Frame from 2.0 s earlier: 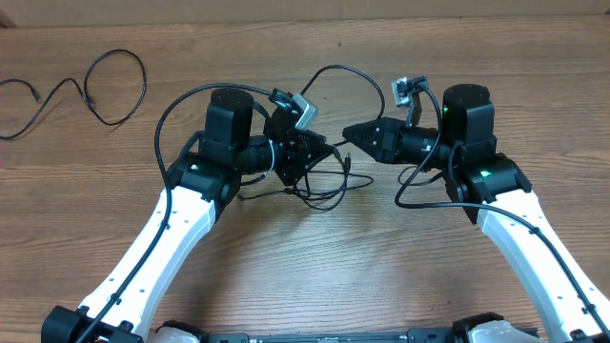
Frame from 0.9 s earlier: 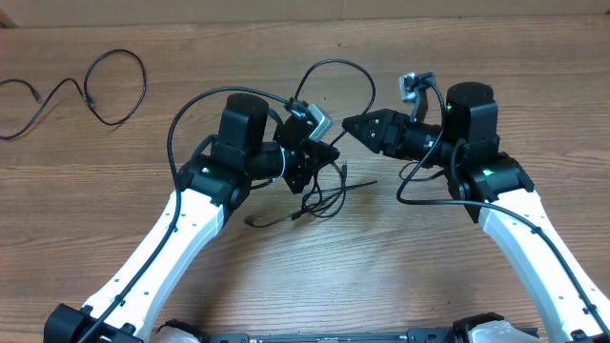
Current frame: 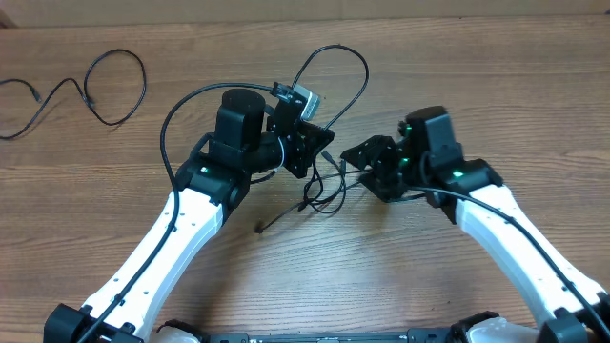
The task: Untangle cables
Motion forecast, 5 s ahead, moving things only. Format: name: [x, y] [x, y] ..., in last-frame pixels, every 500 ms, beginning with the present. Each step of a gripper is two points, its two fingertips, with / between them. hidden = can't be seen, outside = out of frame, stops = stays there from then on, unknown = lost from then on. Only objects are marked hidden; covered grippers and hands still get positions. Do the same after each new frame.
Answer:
black cable with angular loops: [307, 195] [272, 173] [225, 142] [230, 158] [186, 151] [187, 128] [188, 105] [187, 87] [183, 78] stops
black USB cable with round loop: [335, 187] [373, 185] [430, 183] [440, 191] stops
robot's left gripper: [331, 135]/[332, 135] [268, 101]/[268, 101] [214, 88]/[214, 88] [207, 109]/[208, 109] [182, 99]/[182, 99] [145, 9]/[145, 9] [196, 62]/[196, 62] [200, 76]/[217, 70] [198, 45]/[241, 33] [272, 79]/[316, 75] [339, 113]/[386, 113]
robot's right gripper: [344, 158]/[355, 174] [427, 182]/[427, 182] [479, 183]/[479, 183] [468, 164]/[491, 203] [467, 164]/[490, 204] [467, 164]/[490, 204] [467, 164]/[490, 204] [467, 164]/[490, 204] [467, 164]/[490, 204] [467, 164]/[490, 204] [471, 175]/[494, 217]

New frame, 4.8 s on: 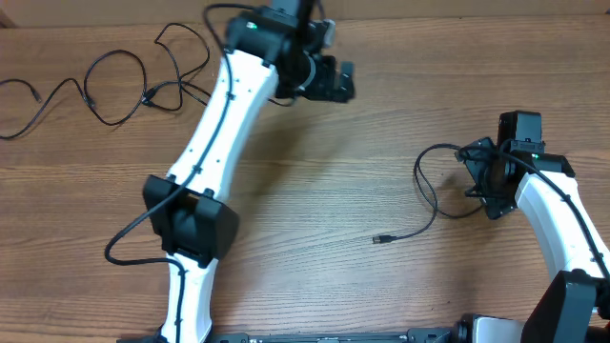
black USB cable with round loop: [440, 191] [440, 191] [440, 191] [440, 191] [440, 191] [440, 191] [440, 191] [430, 195] [420, 199] [367, 198] [285, 192]
robot's left gripper: [313, 94]/[357, 95] [368, 132]/[414, 136] [399, 173]/[440, 165] [401, 174]/[439, 171] [409, 177]/[425, 179] [389, 180]/[389, 180] [285, 114]/[329, 106] [203, 118]/[249, 95] [193, 118]/[240, 92] [125, 131]/[171, 93] [126, 149]/[171, 110]
robot's right gripper: [465, 159]/[487, 199] [508, 178]/[525, 226] [503, 192]/[519, 241] [502, 193]/[518, 242] [502, 193]/[518, 242] [500, 194]/[519, 243] [433, 171]/[467, 202] [431, 150]/[467, 169] [395, 180]/[425, 188] [319, 167]/[320, 167] [303, 167]/[342, 164]

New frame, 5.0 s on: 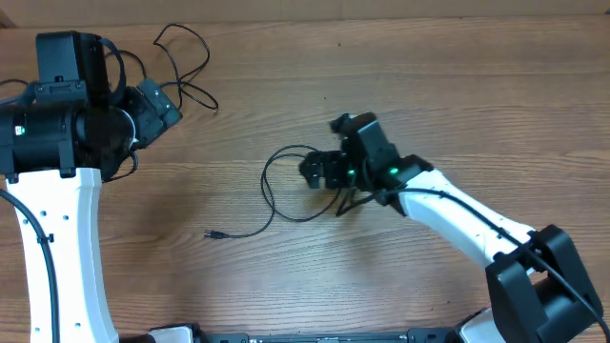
black USB cable with round loop: [285, 192] [285, 192] [285, 192] [258, 171] [231, 149] [165, 137] [67, 174] [78, 184] [80, 206] stops
robot's left gripper: [126, 149]/[171, 110] [205, 169]/[248, 145] [241, 190]/[278, 179] [253, 196]/[277, 191] [252, 191]/[252, 191] [126, 128]/[127, 127] [24, 184]/[24, 183] [56, 187]/[56, 187] [46, 212]/[59, 193] [55, 192]/[80, 150] [102, 142]/[148, 124]
robot's right gripper: [303, 167]/[342, 164] [364, 161]/[404, 172] [370, 162]/[410, 174] stops

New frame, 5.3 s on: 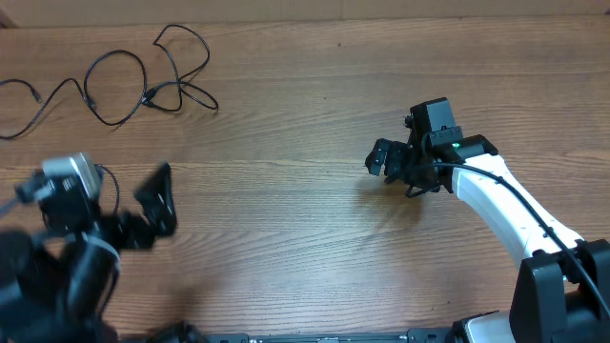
robot's left gripper: [107, 171]/[169, 168] [147, 218]/[210, 229] [152, 235]/[212, 240] [174, 245]/[232, 264] [198, 238]/[248, 262] [205, 242]/[254, 271] [201, 237]/[251, 266] [199, 217]/[250, 246] [211, 201]/[258, 225] [203, 197]/[251, 215] [199, 197]/[247, 212]

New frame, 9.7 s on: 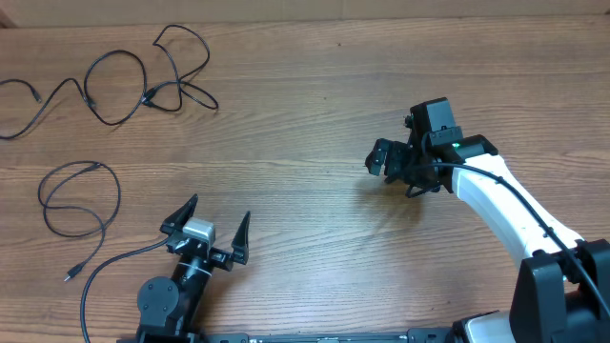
robot's right gripper: [370, 162]/[410, 174] [370, 162]/[410, 174] [370, 162]/[410, 174] [372, 162]/[412, 173] [372, 162]/[412, 173] [389, 162]/[432, 174] [433, 161]/[483, 172] [448, 174]/[502, 181] [453, 173]/[510, 180] [463, 172]/[522, 179] [466, 175]/[527, 181]

